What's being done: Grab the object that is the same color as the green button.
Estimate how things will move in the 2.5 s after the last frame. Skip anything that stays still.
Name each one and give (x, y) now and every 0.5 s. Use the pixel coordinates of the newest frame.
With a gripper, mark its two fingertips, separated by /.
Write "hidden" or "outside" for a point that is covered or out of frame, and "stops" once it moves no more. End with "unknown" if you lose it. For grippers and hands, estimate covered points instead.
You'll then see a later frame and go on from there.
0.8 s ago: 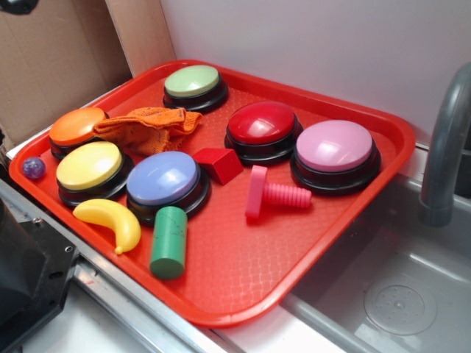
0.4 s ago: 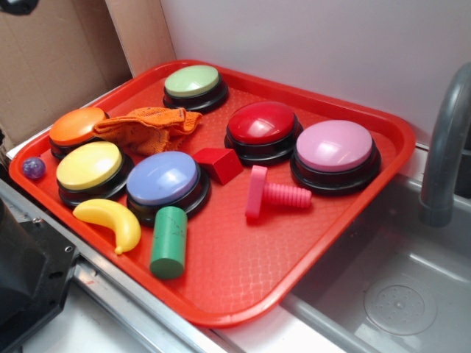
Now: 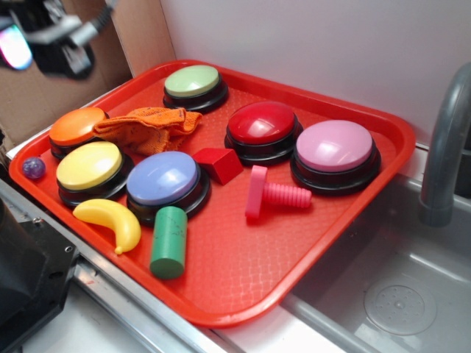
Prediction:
green cylinder block: (169, 243) (169, 243) (169, 243) (171, 244) (174, 246) (157, 201)
yellow toy banana: (112, 221) (112, 221) (107, 218) (98, 213) stops
robot's right gripper: (29, 73)/(77, 79) (91, 176)/(153, 181) (133, 232)/(197, 236) (154, 256)/(216, 259) (167, 257)/(213, 259) (153, 187)/(195, 199)

